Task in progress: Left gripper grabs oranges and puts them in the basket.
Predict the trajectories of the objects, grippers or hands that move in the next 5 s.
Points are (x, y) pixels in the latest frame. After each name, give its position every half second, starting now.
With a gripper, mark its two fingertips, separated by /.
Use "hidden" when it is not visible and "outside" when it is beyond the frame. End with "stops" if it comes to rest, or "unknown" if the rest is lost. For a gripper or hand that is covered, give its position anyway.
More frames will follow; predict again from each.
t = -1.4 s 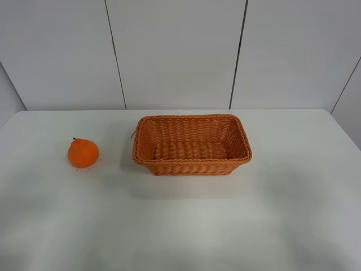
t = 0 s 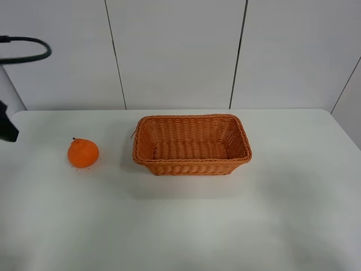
orange with stem: (83, 153) (83, 153) (83, 153) (83, 153) (82, 154) (79, 151) (67, 112) (100, 111) (143, 118) (184, 126) (192, 141)
black left gripper: (0, 144)/(15, 142) (33, 112)/(66, 109) (54, 132)/(84, 131) (65, 147)/(92, 144) (69, 151)/(92, 152) (68, 144)/(85, 149) (53, 104)/(71, 110) (87, 102)/(104, 109) (131, 110)/(146, 117) (174, 117)/(187, 125) (183, 133)/(196, 141)

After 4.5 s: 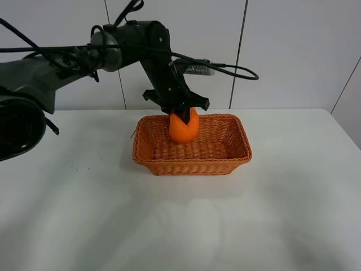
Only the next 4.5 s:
orange with stem: (184, 125) (192, 141) (194, 147) stops
black left gripper: (173, 116)/(187, 124) (183, 132)/(196, 140) (174, 131)/(202, 138) (155, 98)/(184, 104) (108, 98)/(137, 100) (62, 98)/(90, 96) outside outside outside outside

